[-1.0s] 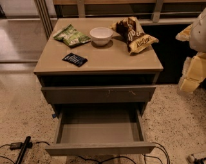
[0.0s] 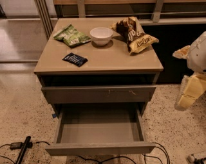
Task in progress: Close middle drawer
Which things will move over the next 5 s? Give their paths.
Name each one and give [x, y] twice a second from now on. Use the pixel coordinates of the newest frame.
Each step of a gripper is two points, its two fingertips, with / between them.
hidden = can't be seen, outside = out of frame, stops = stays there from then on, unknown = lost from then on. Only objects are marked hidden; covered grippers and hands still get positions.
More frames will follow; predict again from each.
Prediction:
robot gripper: [173, 55]/[179, 108] [165, 78]/[166, 113] [157, 102]/[157, 111] [156, 108]/[156, 110] [154, 110]/[154, 112] [146, 118]/[146, 120] [142, 124]/[143, 127] [139, 131]/[139, 133] [137, 134]/[137, 136] [131, 142]/[131, 145] [125, 151]/[125, 153]

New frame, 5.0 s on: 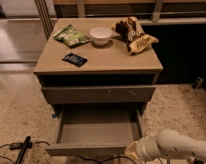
gray wooden drawer: [100, 129] [100, 129] [100, 129] [100, 129] [100, 129] [100, 122] [100, 118] [100, 115] [100, 111] [99, 109] [99, 108]
robot gripper: [125, 151]/[125, 153] [122, 154]/[122, 156] [121, 155]/[121, 158] [121, 153]/[119, 160] [122, 151]/[117, 163] [122, 140]/[115, 162] [120, 135]/[116, 148] [118, 132]/[118, 134] [120, 126]/[120, 127] [123, 128]/[123, 129] [123, 125]/[121, 131]

